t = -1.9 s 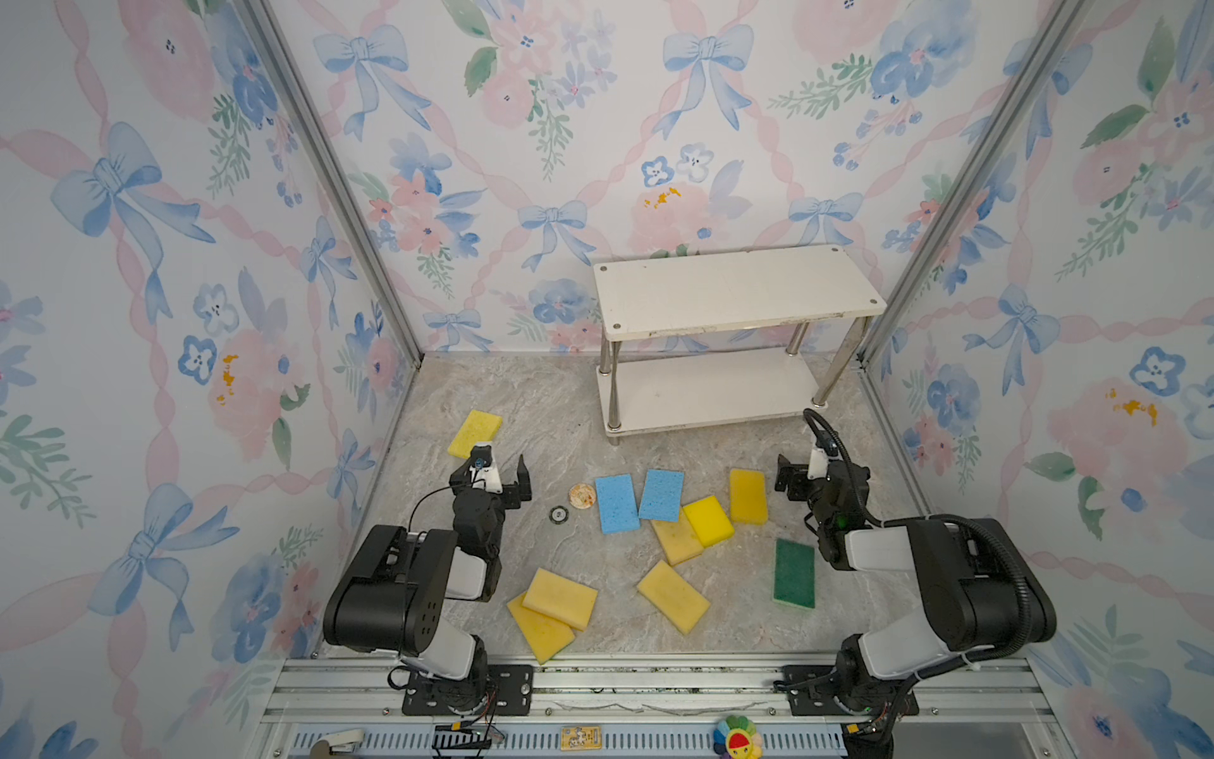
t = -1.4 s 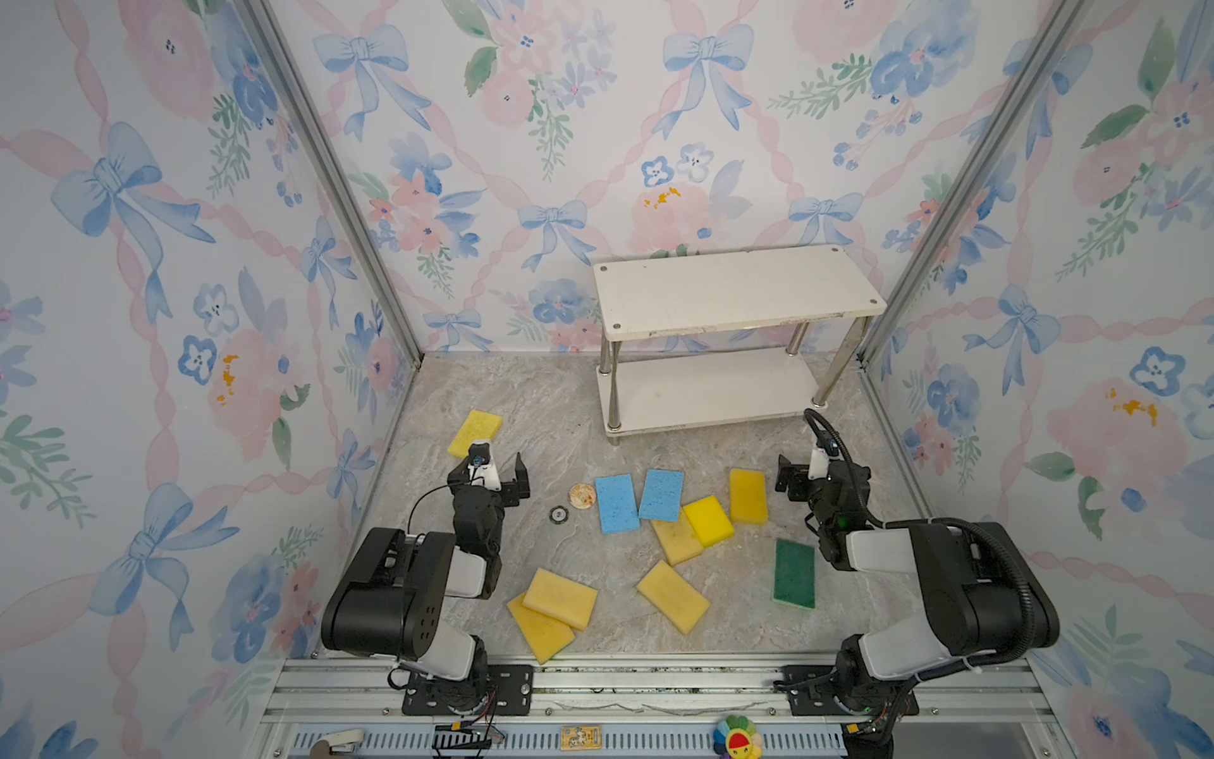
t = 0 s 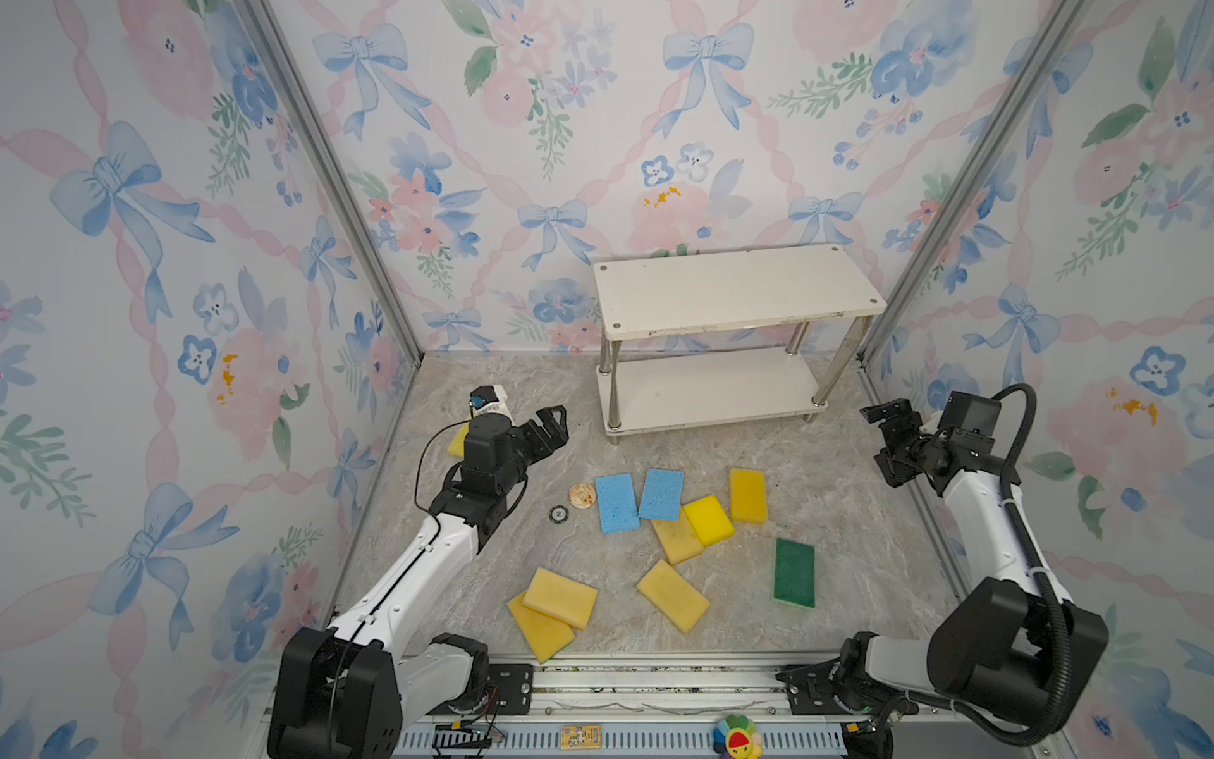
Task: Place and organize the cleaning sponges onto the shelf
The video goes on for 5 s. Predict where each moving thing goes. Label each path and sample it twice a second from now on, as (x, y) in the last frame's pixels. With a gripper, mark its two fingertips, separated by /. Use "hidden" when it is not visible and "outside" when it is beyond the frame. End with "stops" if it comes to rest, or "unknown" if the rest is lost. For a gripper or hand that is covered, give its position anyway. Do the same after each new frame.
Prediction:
white two-tier shelf: (726, 338) (726, 338) (726, 338) (725, 339) (717, 343) (693, 354) (651, 370) (656, 373) (668, 376) (665, 376) (651, 376)
robot's left gripper: (525, 430)/(563, 410) (543, 419)/(577, 396) (550, 417)/(583, 393) (560, 394)/(591, 369) (562, 394)/(592, 368) (537, 402)/(567, 374) (518, 410)/(548, 382) (521, 409)/(550, 382) (530, 409)/(559, 383) (467, 419)/(497, 387) (440, 465)/(463, 429)
robot's right gripper: (863, 411)/(876, 456) (856, 372)/(862, 415) (845, 356)/(853, 395) (836, 341)/(848, 378) (813, 367)/(825, 403) (793, 375)/(811, 409) (754, 387)/(775, 419) (766, 388)/(787, 422) (789, 394)/(810, 429) (825, 392)/(844, 430) (791, 398)/(815, 431)

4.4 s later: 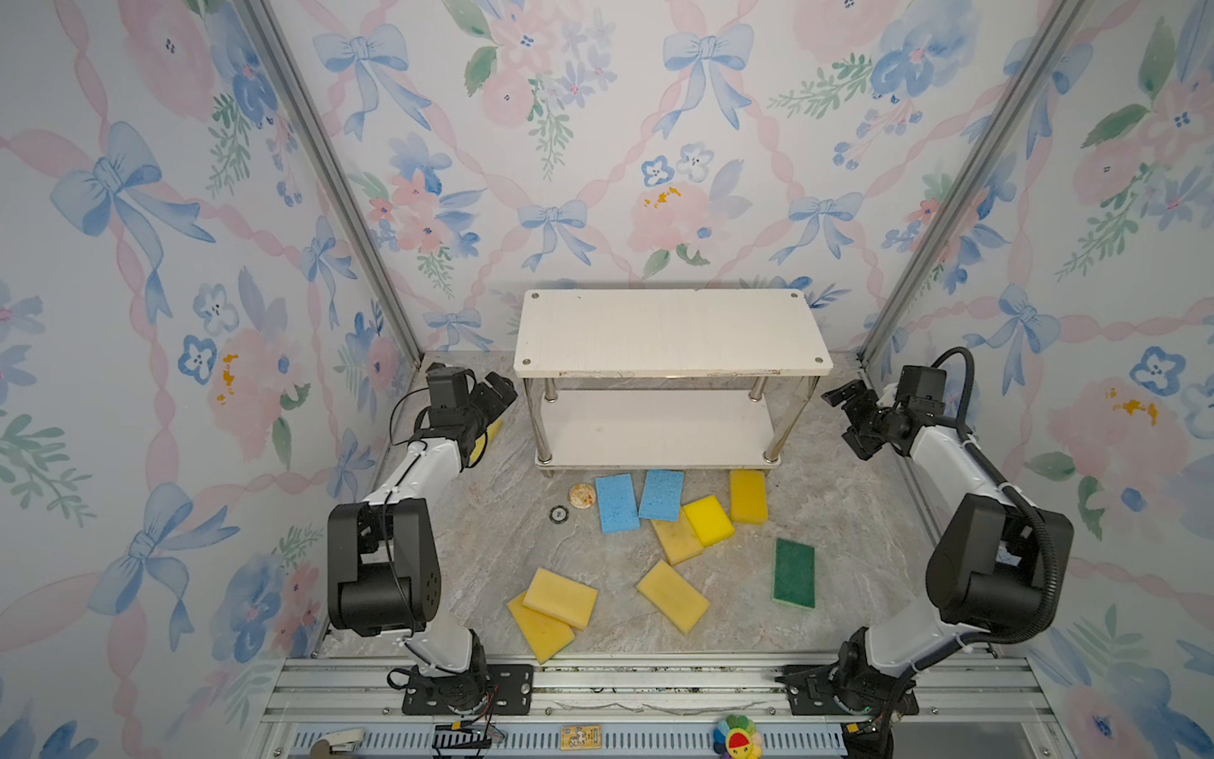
white two-tier shelf: (668, 376) (654, 376) (643, 376) stops
bright yellow porous sponge: (474, 435) (476, 435) (478, 435) (479, 434) (482, 433) (477, 446) (493, 465) (550, 478) (605, 465) (618, 453) (638, 462)
robot's left gripper: (482, 413)/(511, 383) (435, 461)/(459, 425) (451, 470)/(470, 437) (461, 464)/(474, 438) (470, 451)/(471, 449) (459, 453)/(460, 451) (479, 502)/(480, 500) (538, 508)/(538, 506) (595, 493)/(595, 491) (610, 489)/(610, 487) (618, 497)/(624, 471)
robot's right gripper: (823, 396)/(842, 433) (799, 392)/(821, 427) (815, 415)/(845, 446) (830, 429)/(865, 459) (837, 430)/(872, 461) (803, 435)/(839, 460) (751, 455)/(788, 469) (670, 504)/(703, 508) (597, 518)/(625, 509) (609, 489)/(626, 486) (634, 469)/(636, 469)

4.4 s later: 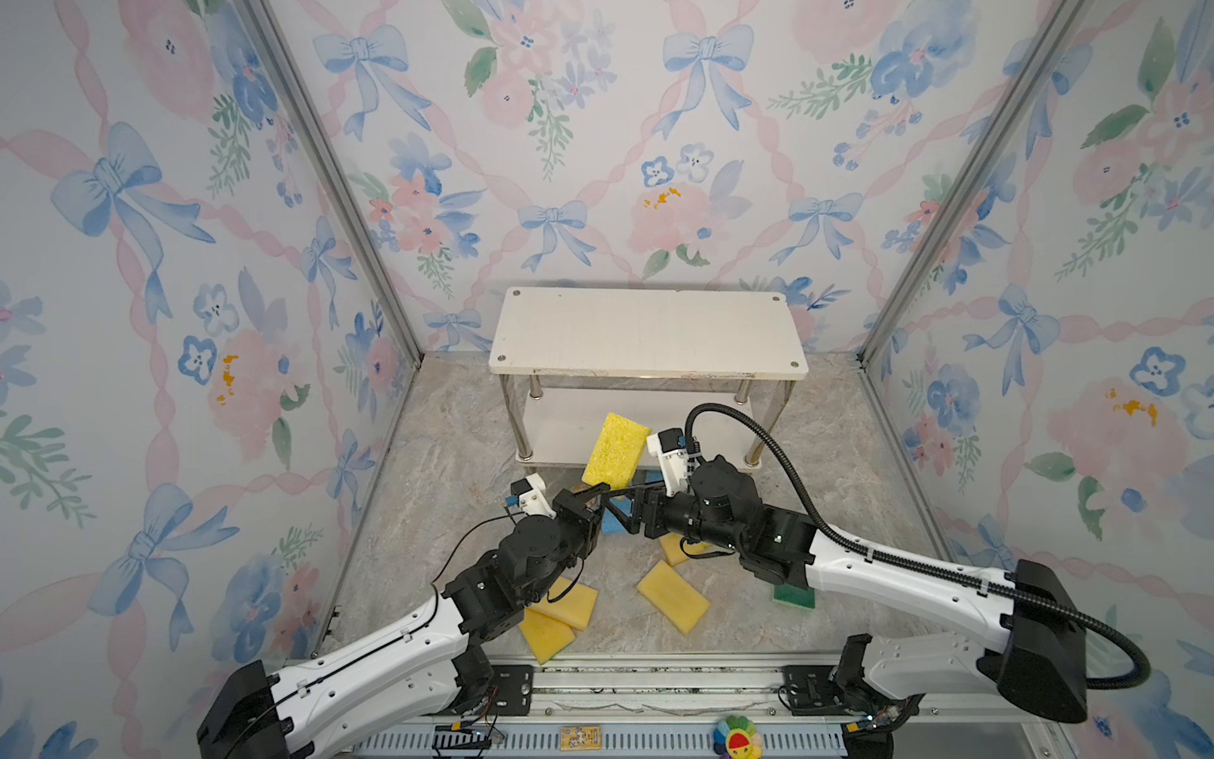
bright yellow porous sponge: (615, 452) (634, 460) (654, 469) (663, 484) (653, 484) (643, 490) (645, 491) (647, 491) (658, 490) (626, 479) (571, 452)
robot's left gripper: (607, 488)/(607, 486) (614, 493)/(616, 481) (637, 464)/(662, 452) (656, 471)/(665, 471) (644, 472)/(645, 471) (633, 478)/(633, 477) (636, 481)/(637, 480) (638, 481)/(639, 480) (620, 483)/(636, 473) (536, 479)/(574, 466) (494, 490)/(534, 474)
robot's right gripper: (603, 495)/(626, 491) (626, 472)/(629, 471) (673, 464)/(675, 464) (680, 502)/(680, 501) (691, 500)/(704, 498) (675, 519)/(694, 521) (675, 514)/(690, 516) (673, 513)/(681, 513) (681, 509)/(682, 509) (642, 514)/(643, 515) (585, 476)/(586, 477)

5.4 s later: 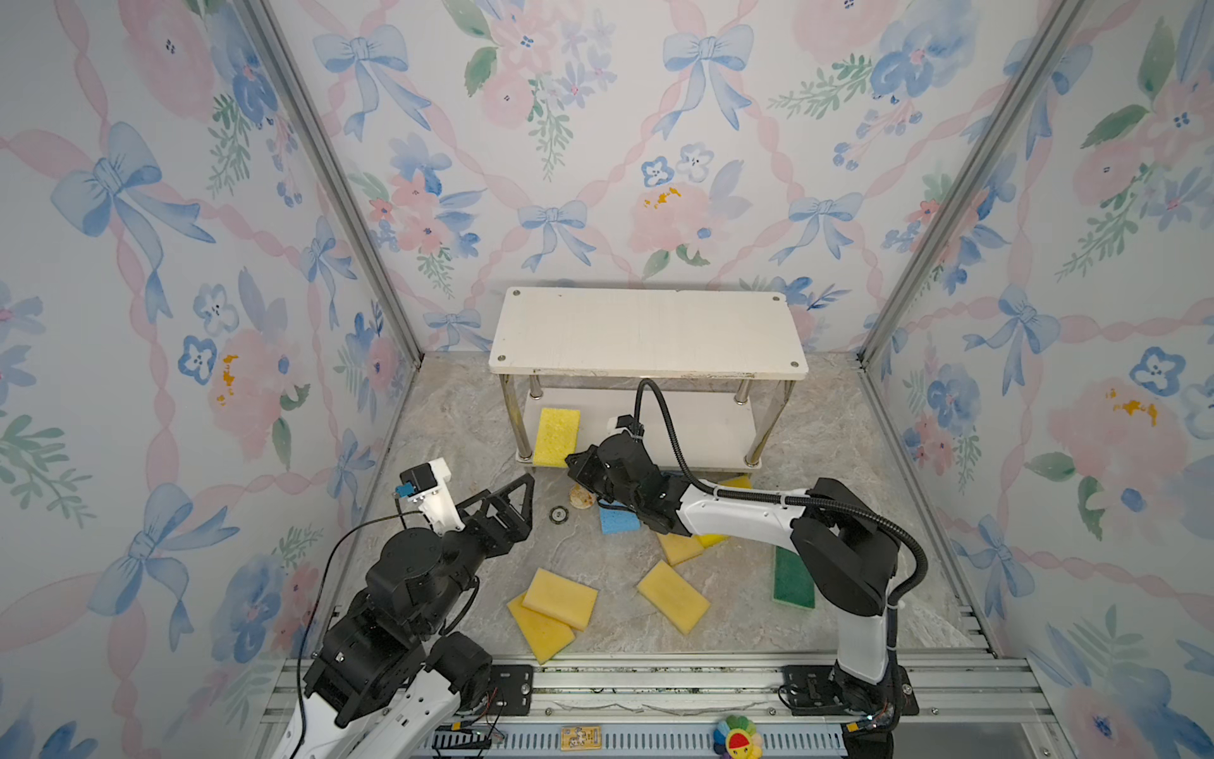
robot's left gripper: (490, 492)/(531, 477) (489, 493)/(531, 479) (488, 492)/(531, 479) (488, 492)/(531, 479) (488, 492)/(531, 479) (488, 492)/(532, 478) (502, 496)/(543, 485) (552, 533)/(590, 524) (602, 572)/(636, 561) (622, 595)/(658, 582) (634, 602)/(670, 589)
robot's right gripper: (568, 457)/(569, 458) (568, 451)/(568, 452) (564, 456)/(564, 457) (565, 449)/(566, 449) (556, 444)/(568, 453) (556, 440)/(576, 453) (573, 469)/(597, 478) (637, 531)/(668, 533) (694, 580)/(724, 576) (686, 595)/(712, 588) (680, 596)/(694, 592)

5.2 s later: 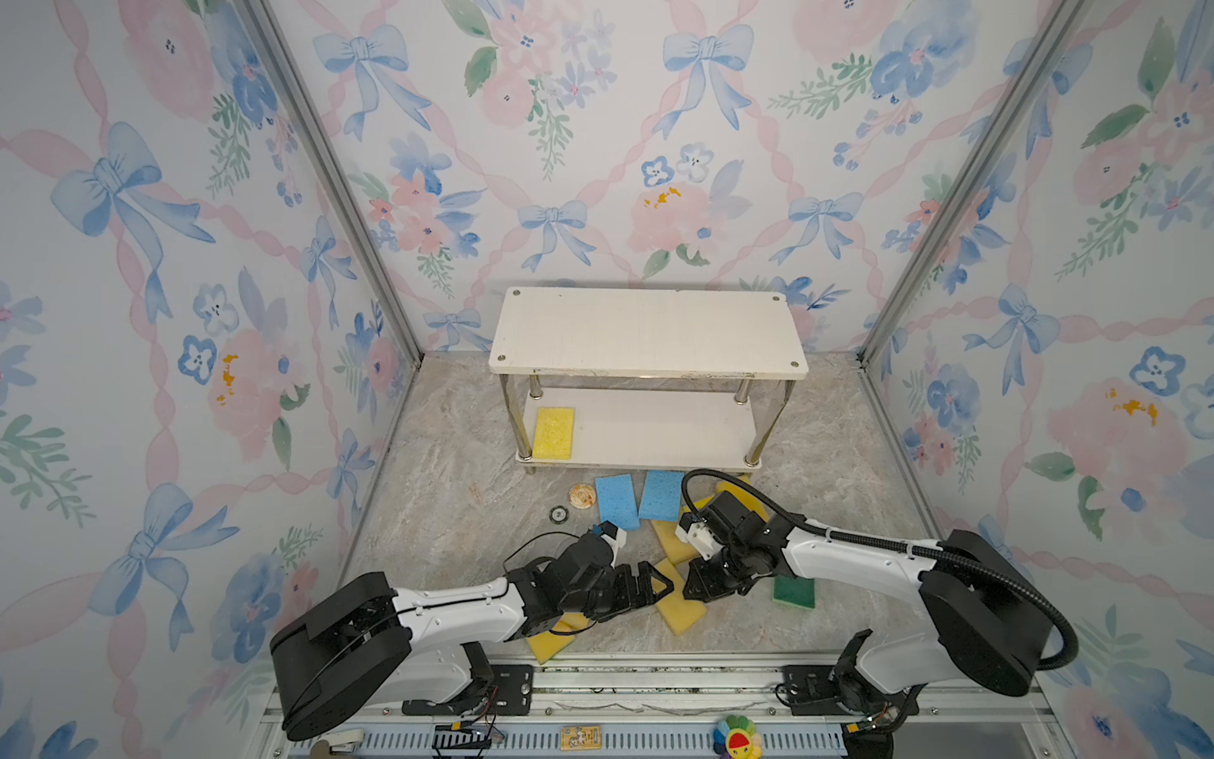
tan-yellow sponge: (673, 596) (675, 578) (654, 525) (654, 515) (651, 513) (651, 512) (651, 508) (652, 504) (651, 499) (628, 472) (598, 447)
robot's left gripper: (636, 601)/(672, 588) (630, 576)/(663, 563) (634, 517)/(656, 508) (643, 500)/(645, 499) (639, 497)/(641, 496) (640, 495)/(641, 495) (639, 493)/(640, 493) (639, 493)/(640, 492) (598, 486)/(620, 477) (526, 486)/(564, 474) (513, 491)/(554, 479)
robot's right gripper: (685, 596)/(690, 595) (689, 582)/(690, 581) (670, 528)/(670, 528) (669, 520)/(669, 520) (676, 518)/(695, 523) (668, 533)/(686, 537) (666, 534)/(677, 537) (671, 539)/(673, 539) (670, 528)/(671, 528) (636, 494)/(637, 494) (598, 467)/(599, 467)

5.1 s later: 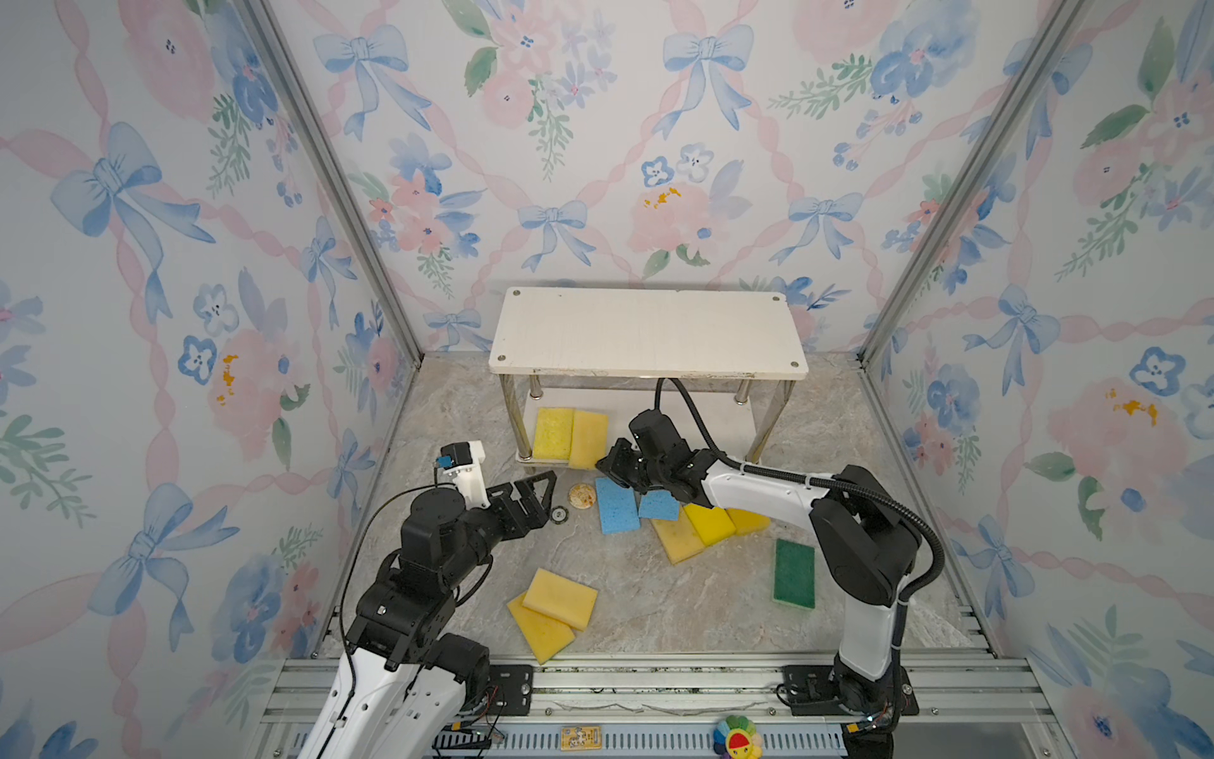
robot's left gripper: (511, 486)/(553, 475) (513, 489)/(555, 478) (512, 489)/(554, 478) (511, 489)/(553, 478) (511, 489)/(553, 478) (513, 489)/(554, 478) (515, 490)/(556, 479) (536, 517)/(573, 506) (555, 542)/(596, 530) (529, 526)/(568, 506) (525, 525)/(564, 505)
robot's right gripper: (598, 464)/(599, 464) (599, 460)/(600, 461) (597, 453)/(597, 454) (597, 450)/(598, 451) (598, 453)/(599, 454) (593, 449)/(605, 459) (596, 451)/(616, 464) (640, 490)/(665, 495) (676, 555)/(704, 550) (595, 611)/(622, 613) (582, 611)/(596, 617)

